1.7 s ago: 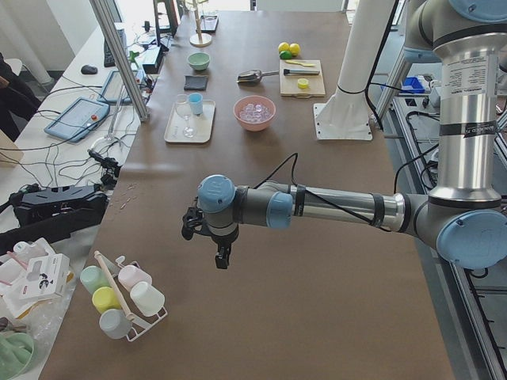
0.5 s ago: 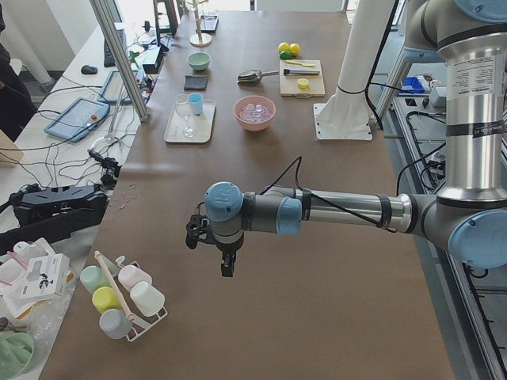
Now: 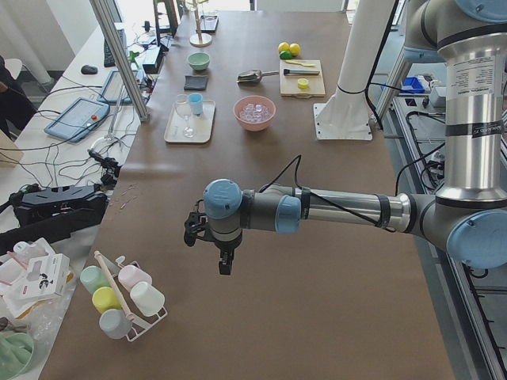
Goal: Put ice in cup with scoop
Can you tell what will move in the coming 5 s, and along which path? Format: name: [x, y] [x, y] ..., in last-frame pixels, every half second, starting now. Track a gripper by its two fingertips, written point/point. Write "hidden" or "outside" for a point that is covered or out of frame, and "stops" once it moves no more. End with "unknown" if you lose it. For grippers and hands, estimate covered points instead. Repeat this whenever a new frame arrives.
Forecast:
robot's left gripper: [227, 269]/[232, 240] [222, 259]/[228, 232] [213, 244]/[225, 219] [208, 211]/[227, 194] [205, 180]/[226, 172] [217, 160]/[238, 157] [228, 145]/[248, 145] [234, 140]/[253, 140] [235, 136]/[254, 136] [238, 133]/[256, 133] [241, 131]/[259, 132]
robot's right gripper: [251, 2]/outside [250, 2]/outside [250, 10]/[250, 4] [251, 25]/[252, 19] [260, 49]/[260, 42] [271, 66]/[271, 57] [273, 75]/[273, 66] [274, 78]/[274, 70] stops

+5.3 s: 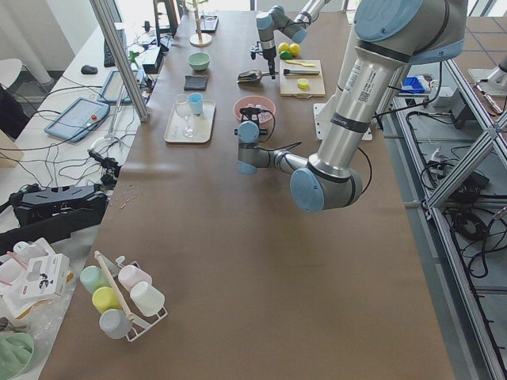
metal scoop: [253, 76] [252, 73] [250, 70] [244, 64] [236, 56] [238, 56] [243, 59] [249, 60] [259, 62] [264, 66] [265, 73]
robot's right gripper: [274, 78]/[273, 74] [273, 78]/[273, 76] [273, 75]/[273, 73] [262, 62]/[261, 60] [254, 53]/[252, 52] [255, 52]/[253, 51] [262, 51]/[259, 50] [265, 50]/[262, 49] [271, 49]/[268, 48] [283, 46]/[280, 44] [285, 47]/[281, 46]

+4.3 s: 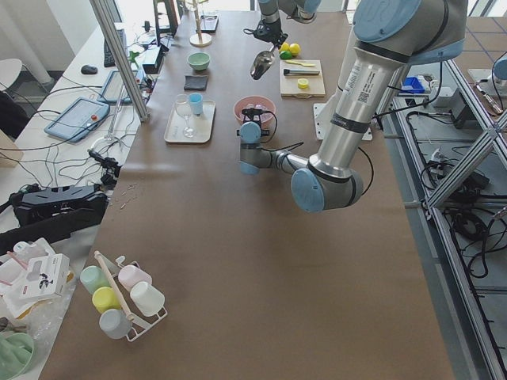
metal scoop: [264, 63] [265, 70] [266, 77] [267, 83] [268, 85] [269, 87] [268, 88] [268, 91] [266, 94] [264, 97] [262, 101]
robot's right gripper: [279, 47]/[275, 46] [286, 45]/[282, 44] [282, 53]/[278, 52] [282, 60]/[279, 59] [283, 63]/[279, 62] [283, 63]/[279, 62] [283, 64]/[280, 62] [282, 68]/[278, 67] [280, 71]/[277, 70] [278, 74]/[275, 73] [276, 78]/[272, 77]

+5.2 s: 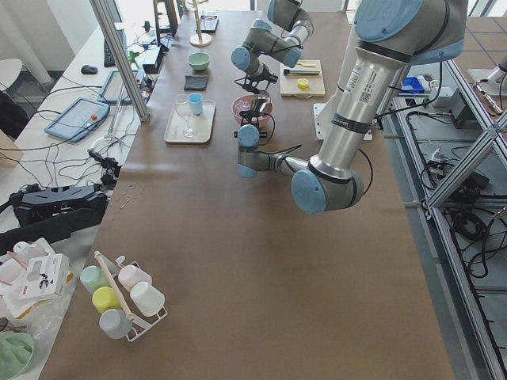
robot's right gripper: [275, 81]/[271, 79] [274, 82]/[271, 81] [276, 83]/[272, 82] [274, 84]/[270, 84] [272, 86]/[268, 86] [270, 89]/[266, 89] [271, 89]/[267, 89] [271, 92]/[267, 92] [272, 93]/[268, 94] [272, 92]/[268, 92] [268, 88]/[265, 88]

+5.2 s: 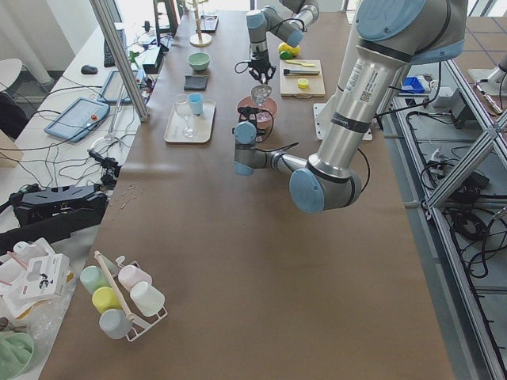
metal scoop: [261, 93] [253, 86] [243, 80] [232, 77] [221, 75] [216, 75] stops
robot's left gripper: [240, 130]/[258, 131] [240, 130]/[258, 131] [234, 134]/[253, 134] [219, 154]/[240, 152] [208, 191]/[228, 181] [206, 214]/[225, 199] [198, 245]/[215, 225] [205, 279]/[217, 253] [213, 284]/[221, 256] stops
robot's right gripper: [267, 86]/[263, 86] [262, 79]/[258, 79] [260, 71]/[257, 71] [256, 67]/[254, 66] [243, 65]/[242, 64] [235, 65]/[234, 64] stops

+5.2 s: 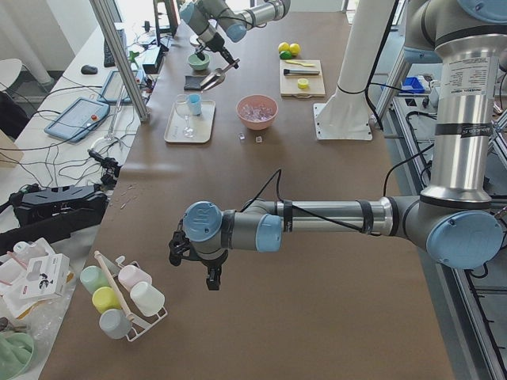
metal scoop: [216, 78] [229, 63] [241, 51] [244, 58] [248, 64] [250, 70] [250, 71] stops
robot's right gripper: [237, 67]/[236, 66] [250, 58]/[248, 57] [264, 44]/[263, 42] [266, 49]/[266, 47] [271, 66]/[271, 64] [270, 71]/[270, 69] [269, 74]/[269, 72] [269, 75]/[269, 72] [269, 76]/[269, 69] [266, 70]/[266, 63] [258, 52]/[256, 45]

